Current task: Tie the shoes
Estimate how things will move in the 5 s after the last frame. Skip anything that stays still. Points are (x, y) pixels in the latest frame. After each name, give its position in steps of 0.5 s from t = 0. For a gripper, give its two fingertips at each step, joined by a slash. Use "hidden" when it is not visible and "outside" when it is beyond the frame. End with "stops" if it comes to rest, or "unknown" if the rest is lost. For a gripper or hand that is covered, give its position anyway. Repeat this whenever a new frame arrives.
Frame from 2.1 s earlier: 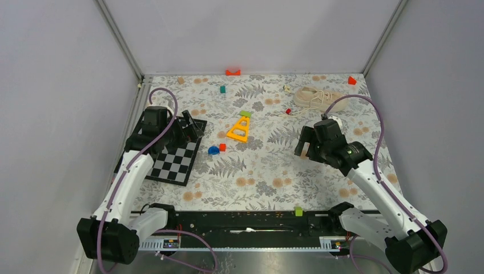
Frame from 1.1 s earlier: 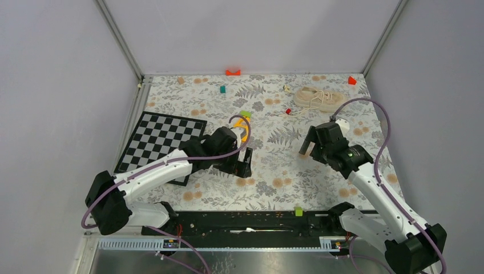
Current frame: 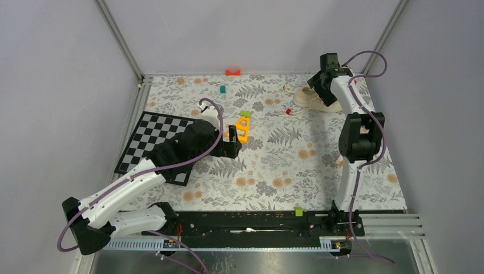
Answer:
beige lace-up shoe: (320, 99) (320, 99) (320, 99) (321, 89) (317, 79) (291, 108) (288, 139) (294, 127) (278, 150) (268, 164) (268, 164)
robot's left gripper: (218, 140)/(241, 144) (216, 141)/(239, 146) (215, 142)/(238, 147) (215, 142)/(238, 147) (211, 138)/(235, 144) (197, 129)/(222, 133) (197, 131)/(222, 134) (196, 133)/(220, 137) (205, 138)/(228, 143) (244, 134)/(263, 145) (273, 143)/(288, 157)
robot's right gripper: (313, 88)/(325, 103) (312, 93)/(321, 105) (313, 94)/(319, 103) (316, 104)/(316, 104) (331, 81)/(331, 81) (287, 129)/(287, 129) (298, 135)/(298, 135) (293, 139)/(293, 139) (272, 152)/(292, 150) (297, 163)/(315, 171) (302, 165)/(318, 178)

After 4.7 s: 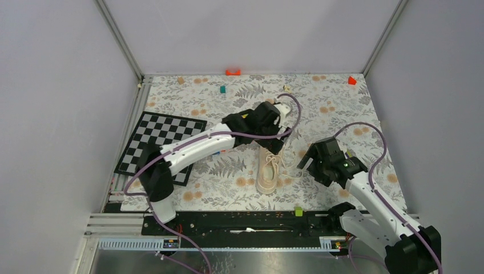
robot's left gripper: (263, 135)/(281, 148) (278, 146)/(290, 159) (278, 148)/(284, 155) (276, 150)/(283, 159) (277, 154)/(278, 156) (259, 148)/(260, 148) (255, 146)/(255, 146) (248, 144)/(250, 145) (235, 165)/(250, 167) (269, 133)/(285, 143) (279, 150)/(286, 165)
robot's right gripper: (299, 166)/(315, 177) (305, 170)/(321, 183) (306, 171)/(321, 185) (305, 171)/(320, 185) (305, 170)/(319, 184) (299, 172)/(311, 183) (298, 172)/(298, 172) (305, 152)/(305, 152) (314, 175)/(314, 175) (316, 168)/(316, 168) (316, 169)/(316, 169)

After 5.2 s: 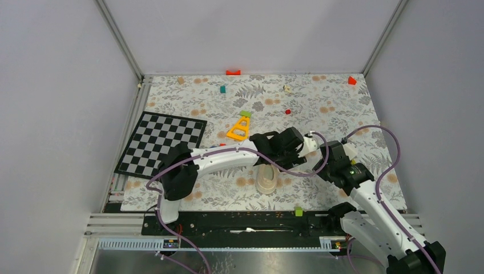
robot's left gripper: (282, 149)/(288, 163) (282, 149)/(286, 162) (280, 155)/(280, 157) (276, 144)/(276, 144) (239, 124)/(240, 124) (213, 140)/(214, 140) (204, 160)/(204, 160) (200, 160)/(200, 160) (205, 138)/(205, 138) (199, 148)/(199, 148) (210, 139)/(211, 139)
robot's right gripper: (316, 169)/(316, 169) (317, 171)/(317, 171) (317, 171)/(317, 171) (318, 170)/(318, 170) (318, 167)/(318, 167) (331, 155)/(331, 155) (335, 162)/(335, 162) (335, 156)/(335, 156) (332, 137)/(332, 137) (332, 138)/(332, 138) (328, 140)/(335, 144)

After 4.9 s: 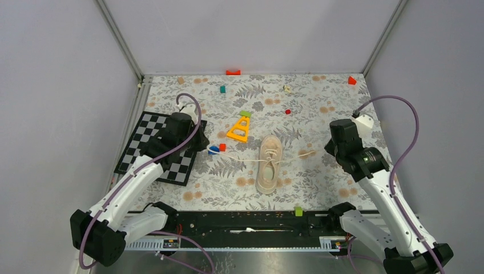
robot's left gripper: (208, 142)/(208, 142) (217, 137)/(218, 137) (219, 134)/(219, 134) (220, 134)/(220, 134) (221, 134)/(221, 134) (214, 125)/(233, 121) (232, 162)/(243, 148) (246, 170)/(255, 155) (254, 163)/(258, 152) (257, 157)/(257, 156) (256, 153)/(256, 152)
robot's right gripper: (331, 142)/(334, 144) (304, 156)/(314, 163) (293, 166)/(298, 174) (289, 168)/(294, 177) (290, 168)/(292, 172) (295, 166)/(295, 166) (298, 162)/(298, 162) (299, 161)/(299, 161) (301, 163)/(301, 163) (304, 165)/(304, 165) (300, 166)/(304, 172)

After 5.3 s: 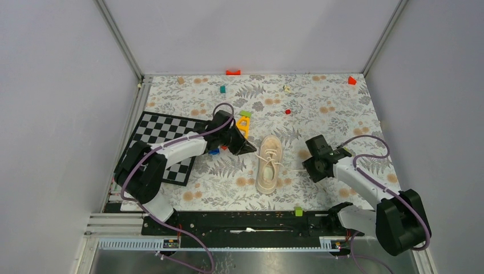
robot's left gripper: (255, 150)/(255, 150) (254, 150)/(254, 149) (253, 151)/(253, 151) (253, 151)/(253, 151) (251, 150)/(252, 150) (252, 149)/(252, 149) (254, 149)/(254, 149) (256, 149)/(256, 149) (257, 150)/(257, 150) (259, 149)/(259, 149) (265, 141)/(265, 141)
robot's right gripper: (306, 168)/(311, 176) (306, 168)/(309, 174) (304, 168)/(308, 174) (300, 164)/(300, 164) (269, 142)/(269, 142) (263, 145)/(263, 145) (262, 146)/(262, 146) (258, 152)/(258, 152) (255, 158)/(256, 158) (261, 155)/(268, 156) (261, 155)/(268, 155)

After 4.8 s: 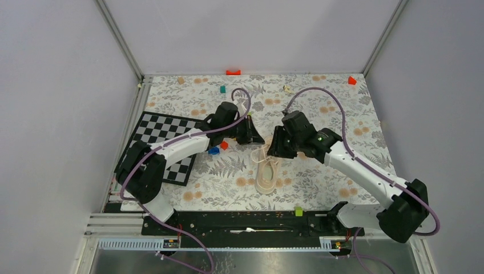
robot's left gripper: (264, 142)/(264, 142) (262, 141)/(262, 141) (265, 142)/(265, 142) (268, 142)/(268, 142) (268, 142)/(268, 142) (267, 142)/(267, 142) (264, 149)/(264, 149) (263, 153)/(263, 153) stops
robot's right gripper: (268, 154)/(274, 154) (248, 156)/(255, 154) (248, 156)/(256, 153) (249, 158)/(254, 157) (253, 160)/(253, 160) (259, 166)/(259, 166) (272, 164)/(272, 164) (279, 155)/(281, 155) (278, 168)/(287, 168) (260, 170)/(269, 165) (266, 175)/(268, 173)

